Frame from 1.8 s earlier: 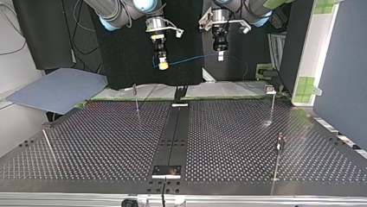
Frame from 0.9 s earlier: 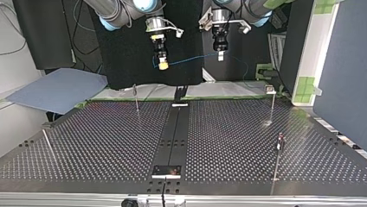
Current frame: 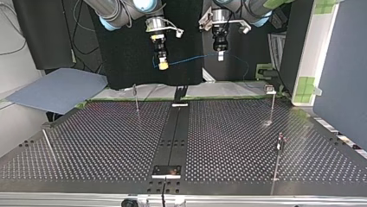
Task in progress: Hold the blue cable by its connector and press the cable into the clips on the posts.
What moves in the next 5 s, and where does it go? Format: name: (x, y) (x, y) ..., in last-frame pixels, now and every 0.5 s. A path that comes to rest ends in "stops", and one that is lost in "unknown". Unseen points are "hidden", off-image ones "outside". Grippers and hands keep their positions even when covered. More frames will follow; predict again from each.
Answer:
blue cable: (210, 55) (210, 55) (209, 54) (210, 52) (210, 51) (211, 52) (212, 56) (214, 62) (218, 75) (225, 89) (238, 99)
robot's left gripper: (221, 60) (221, 60) (220, 59) (220, 56) (220, 56) (220, 56) (216, 59) (222, 64) (232, 80) (249, 96) (288, 112)
robot's right gripper: (164, 66) (164, 66) (164, 66) (164, 66) (169, 64) (174, 57) (176, 60) (177, 73) (174, 88) (172, 96) (175, 100)

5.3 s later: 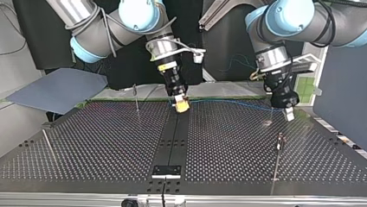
blue cable: (243, 104) (251, 109) (259, 117) (257, 125) (255, 127) (255, 128) (254, 135) (253, 139) (252, 142) stops
robot's left gripper: (291, 118) (298, 118) (313, 132) (312, 141) (310, 146) (312, 153) (310, 156) (314, 165) (313, 170) (310, 170) (310, 170)
robot's right gripper: (183, 104) (192, 113) (202, 116) (197, 120) (192, 123) (191, 124) (186, 126) (181, 135) (181, 144) (179, 151) (182, 153)

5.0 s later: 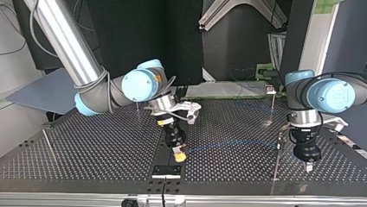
robot's left gripper: (310, 170) (310, 167) (308, 159) (300, 146) (290, 125) (298, 126) (293, 120) (296, 126) (293, 126) (292, 126) (285, 125)

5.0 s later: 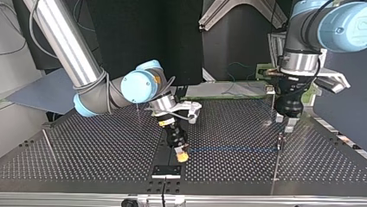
robot's left gripper: (285, 125) (272, 128) (260, 137) (249, 132) (259, 136) (262, 144) (260, 148) (257, 153) (258, 158) stops

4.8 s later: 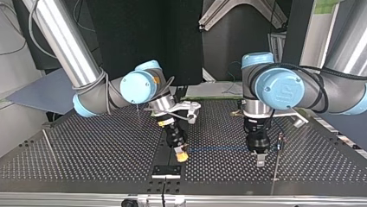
blue cable: (255, 143) (255, 144) (254, 142) (251, 134) (246, 120) (244, 114) (242, 112) (239, 110) (239, 109) (238, 106) (235, 106)
robot's left gripper: (258, 159) (259, 161) (256, 160) (239, 143) (220, 121) (204, 103) (199, 99) (197, 96) (195, 93) (194, 89) (188, 87)
robot's right gripper: (184, 153) (184, 153) (183, 153) (177, 141) (171, 126) (165, 117) (160, 108) (153, 99) (151, 82) (145, 69) (137, 63)

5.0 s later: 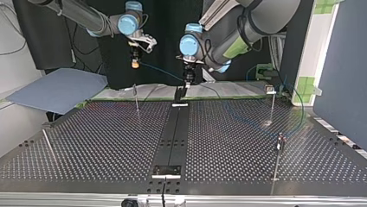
blue cable: (235, 106) (232, 106) (229, 106) (228, 104) (226, 103) (224, 104) (222, 105) (221, 106) (220, 106) (221, 103) (221, 100)
robot's left gripper: (188, 87) (178, 86) (172, 82) (165, 79) (160, 82) (158, 85) (157, 88) (158, 90) (156, 91) (159, 90) (159, 85)
robot's right gripper: (137, 63) (130, 69) (122, 69) (114, 75) (106, 78) (102, 80) (98, 81) (95, 83) stops

